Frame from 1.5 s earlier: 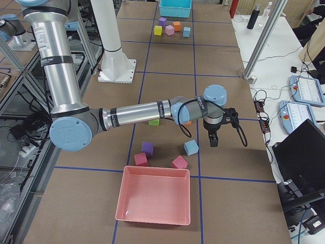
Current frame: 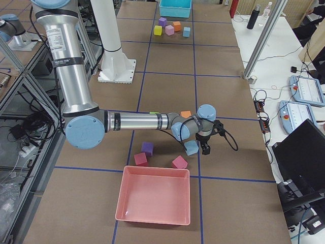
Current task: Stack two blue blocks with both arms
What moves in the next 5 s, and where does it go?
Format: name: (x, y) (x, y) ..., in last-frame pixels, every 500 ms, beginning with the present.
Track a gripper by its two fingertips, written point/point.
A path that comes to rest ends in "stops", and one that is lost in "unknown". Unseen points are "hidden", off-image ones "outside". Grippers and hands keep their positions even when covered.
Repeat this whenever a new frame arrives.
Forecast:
light blue block: (191, 147) (191, 147) (191, 147) (190, 147) (190, 147) (188, 125) (185, 98) (182, 73) (177, 72) (174, 70) (174, 70)
right gripper: (206, 154)/(203, 147) (203, 153)/(199, 146) (200, 152)/(195, 146) (197, 151)/(192, 145) (196, 150)/(191, 144) (192, 128)/(188, 122) (188, 102)/(185, 97) (183, 76)/(183, 72) (178, 74)/(178, 70) (174, 73)/(174, 69) (175, 73)/(174, 69)
left gripper: outside outside outside outside outside outside outside (191, 23)/(191, 20) (190, 26)/(190, 23) (189, 29)/(189, 26) (188, 30)/(188, 27)

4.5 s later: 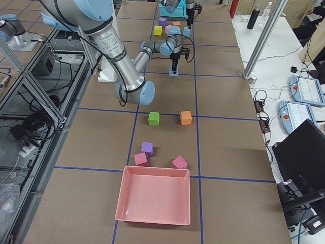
light blue block: (186, 32) (186, 32) (186, 32) (186, 32) hidden hidden (188, 34) (181, 47) (175, 59) (173, 64) (174, 65)
right gripper: (174, 73)/(174, 69) (175, 73)/(174, 69) (176, 72)/(176, 68) (179, 71)/(179, 67) (184, 70)/(184, 66) (189, 72)/(189, 68) (195, 81)/(195, 77) (205, 99)/(204, 94) (214, 118)/(213, 112) (216, 125)/(215, 119) (216, 126)/(215, 120)
left gripper: (189, 28)/(189, 25) (188, 30)/(188, 27) (188, 31)/(188, 28) (187, 32)/(187, 29) (187, 33)/(187, 30) (187, 34)/(187, 31) (188, 36)/(188, 33) (181, 49)/(181, 45) (175, 61)/(175, 57) (173, 67)/(173, 62) (175, 67)/(175, 63)

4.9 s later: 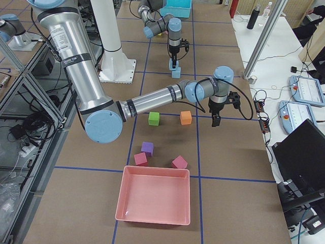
right gripper: (216, 126)/(215, 120) (216, 126)/(215, 120) (216, 126)/(215, 120) (216, 126)/(215, 121) (214, 127)/(214, 122) (214, 131)/(214, 125) (213, 135)/(213, 130) (212, 140)/(213, 134) (210, 143)/(211, 137) (207, 146)/(208, 140) (204, 149)/(206, 143)
left gripper: (174, 68)/(174, 64) (176, 67)/(176, 63) (179, 66)/(178, 62) (184, 61)/(184, 57) (202, 38)/(202, 35) outside outside outside outside outside outside

